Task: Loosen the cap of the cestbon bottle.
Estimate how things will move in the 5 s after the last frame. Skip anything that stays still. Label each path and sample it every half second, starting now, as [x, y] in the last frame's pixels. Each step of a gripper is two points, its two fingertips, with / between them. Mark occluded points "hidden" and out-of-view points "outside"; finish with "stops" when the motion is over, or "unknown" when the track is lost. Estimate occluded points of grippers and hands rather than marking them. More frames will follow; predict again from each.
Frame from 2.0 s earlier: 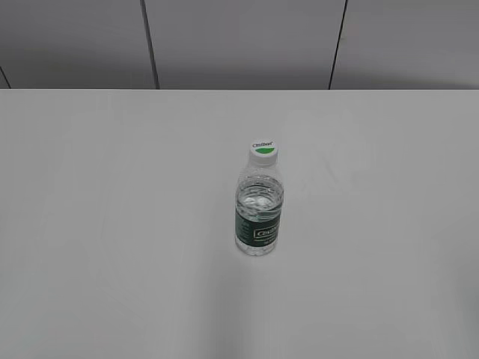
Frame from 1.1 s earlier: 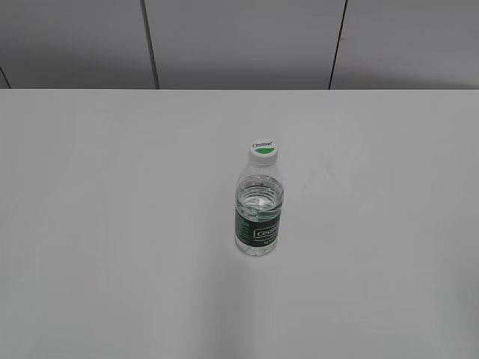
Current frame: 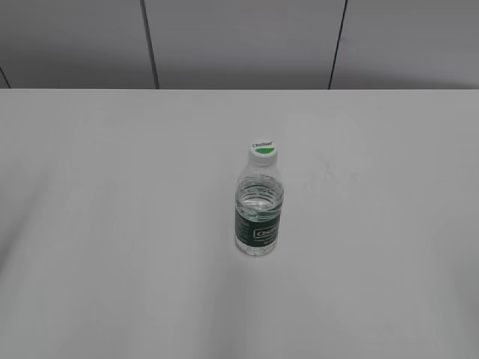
clear plastic water bottle: [259, 203] [259, 203] [259, 203] [259, 203] [259, 203] [259, 204] [271, 207] [314, 216] [338, 240] [334, 244] [333, 246]
white and green bottle cap: [263, 152] [263, 152] [263, 152] [263, 152] [263, 152] [264, 151] [275, 155] [320, 159] [351, 191] [349, 197] [349, 201]
robot's left gripper: outside outside/[31, 124] [137, 202]/[157, 223] [207, 189]/[226, 221] [235, 168]/[253, 204] [262, 172]/[282, 206] [287, 178]/[305, 207] [332, 182]/[351, 220] [364, 213]/[383, 257] [358, 220]/[376, 263] [357, 224]/[375, 267]

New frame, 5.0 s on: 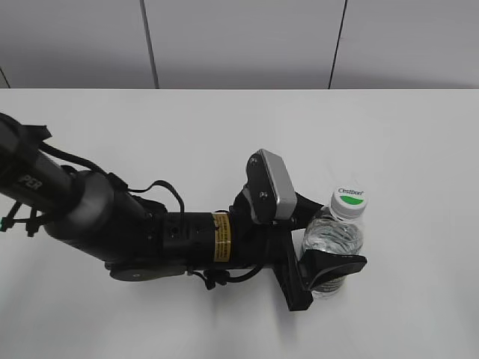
robot's right gripper: outside outside outside [384, 160]/[413, 150] [333, 169]/[379, 153] [324, 209]/[367, 193] [334, 213]/[365, 201] [356, 213]/[359, 191] [365, 214]/[347, 190] [343, 215]/[332, 174] [313, 159]/[360, 151]

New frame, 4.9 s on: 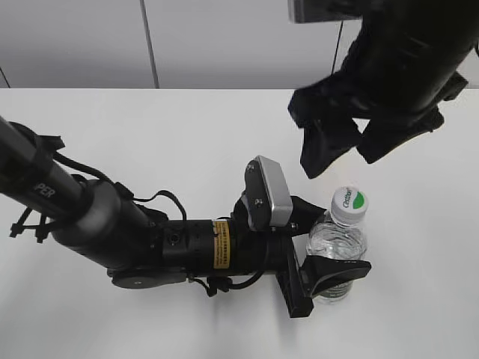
robot's right gripper: [317, 171]/[360, 158] [320, 189]/[366, 182] [327, 195]/[367, 187] [327, 195]/[364, 188] [325, 197]/[362, 190] [330, 202]/[355, 195] [349, 211]/[337, 187] [349, 211]/[338, 181] [321, 167]/[370, 158] [338, 193]/[366, 186] [345, 201]/[351, 182]

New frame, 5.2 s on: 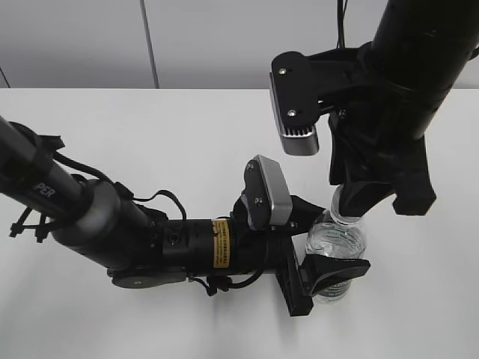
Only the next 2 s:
white and green bottle cap: [349, 203] hidden hidden [464, 286] [464, 286]
robot's left gripper: [361, 225]/[378, 269] [361, 225]/[378, 269] [361, 225]/[378, 269] [360, 224]/[379, 271] [351, 218]/[371, 267]
robot's right gripper: [352, 203]/[343, 180] [375, 172]/[372, 149] [462, 267]/outside [436, 279]/[477, 276] [436, 280]/[477, 277]

